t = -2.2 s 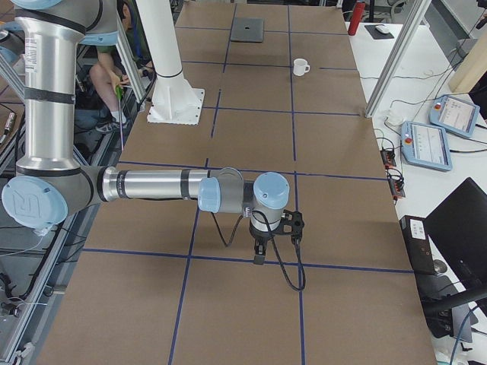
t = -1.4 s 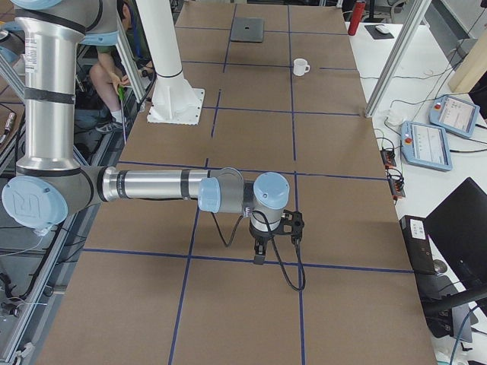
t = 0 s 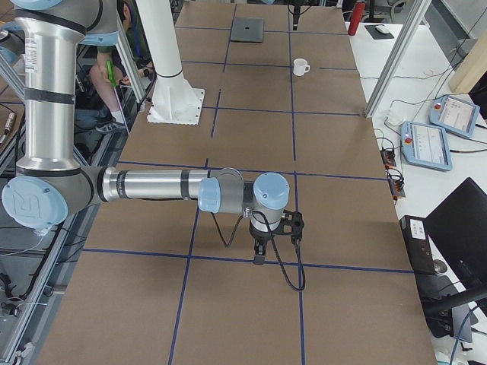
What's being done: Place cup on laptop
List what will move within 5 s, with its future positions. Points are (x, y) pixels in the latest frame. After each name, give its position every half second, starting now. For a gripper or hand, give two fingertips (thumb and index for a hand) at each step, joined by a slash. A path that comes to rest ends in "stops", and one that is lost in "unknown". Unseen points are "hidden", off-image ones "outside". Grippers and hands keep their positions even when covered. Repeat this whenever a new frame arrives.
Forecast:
white cup: (301, 67) (301, 67) (301, 67) (301, 67) (300, 67) (299, 68) (303, 60) (298, 47) (277, 33) (257, 19) (250, 20)
right gripper: (295, 30)/(295, 27) (299, 43)/(299, 40) (304, 56)/(304, 53) (308, 69)/(308, 66) (308, 71)/(308, 68) (307, 73)/(307, 70) (310, 65)/(310, 63) (306, 51)/(306, 49) (285, 37)/(285, 34) (264, 22)/(264, 20) (257, 23)/(257, 21)
person's hand: (110, 73)/(109, 80) (109, 73)/(108, 79) (109, 72)/(108, 79) (109, 72)/(107, 78) (109, 74)/(108, 80) (110, 76)/(108, 82) (121, 77)/(118, 84) (124, 72)/(123, 78) outside outside (119, 71)/(119, 78)

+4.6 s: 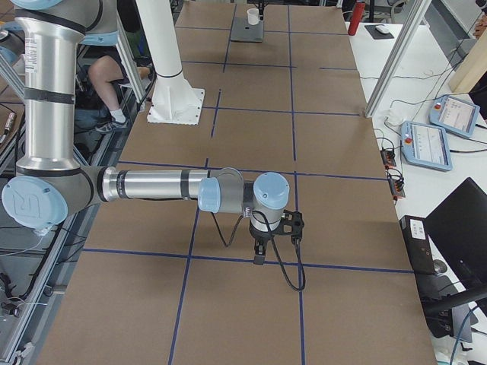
person's hand: outside (119, 71)/(119, 78) (117, 79)/(116, 86) (114, 88)/(112, 95) (119, 83)/(118, 89) (125, 77)/(124, 84) (126, 73)/(125, 80) (123, 71)/(122, 77) (120, 68)/(118, 75) stops

